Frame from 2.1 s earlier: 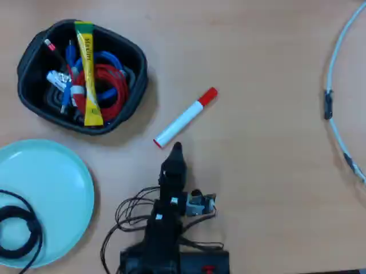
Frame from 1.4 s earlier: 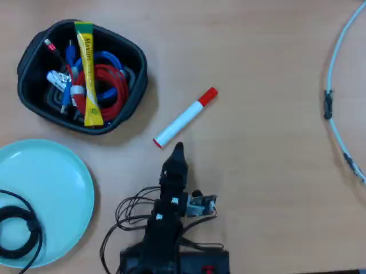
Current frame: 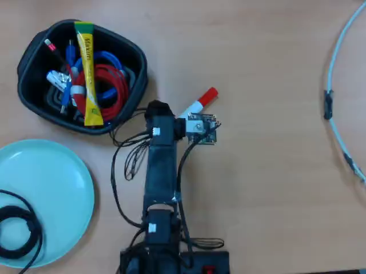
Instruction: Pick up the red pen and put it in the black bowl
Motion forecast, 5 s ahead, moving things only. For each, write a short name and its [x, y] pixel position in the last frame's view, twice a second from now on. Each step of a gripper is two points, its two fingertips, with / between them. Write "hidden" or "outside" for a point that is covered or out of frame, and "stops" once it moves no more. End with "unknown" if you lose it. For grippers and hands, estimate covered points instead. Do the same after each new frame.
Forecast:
white marker with red cap: [185, 118] [185, 118] [185, 118] [184, 117] [184, 118] [185, 123] [185, 126] [186, 123] [182, 120] [155, 112] [125, 94]
black robot gripper: [159, 106]/[161, 122] [170, 106]/[169, 124] [180, 107]/[177, 126] [184, 107]/[179, 129] [179, 110]/[176, 130] [175, 119]/[174, 133] [172, 124]/[171, 135] [174, 121]/[173, 132] [170, 118]/[169, 129] [141, 114]/[143, 126] [112, 101]/[117, 113]

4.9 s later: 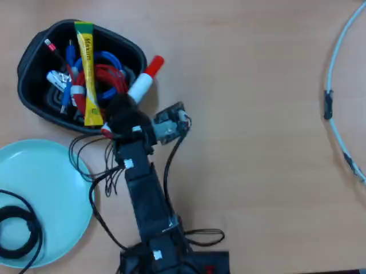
white marker with red cap: [133, 96] [96, 83] [89, 80] [101, 85] [95, 84] [89, 83] [95, 85] [107, 86] [113, 87] stops
black robot gripper: [119, 103]/[123, 115] [86, 92]/[91, 103] [78, 84]/[83, 95] [83, 88]/[88, 99] [79, 88]/[84, 99] [74, 87]/[80, 98] [67, 82]/[80, 99] [79, 87]/[90, 104] [97, 93]/[104, 108] [122, 106]/[126, 119] [146, 126]/[147, 135]

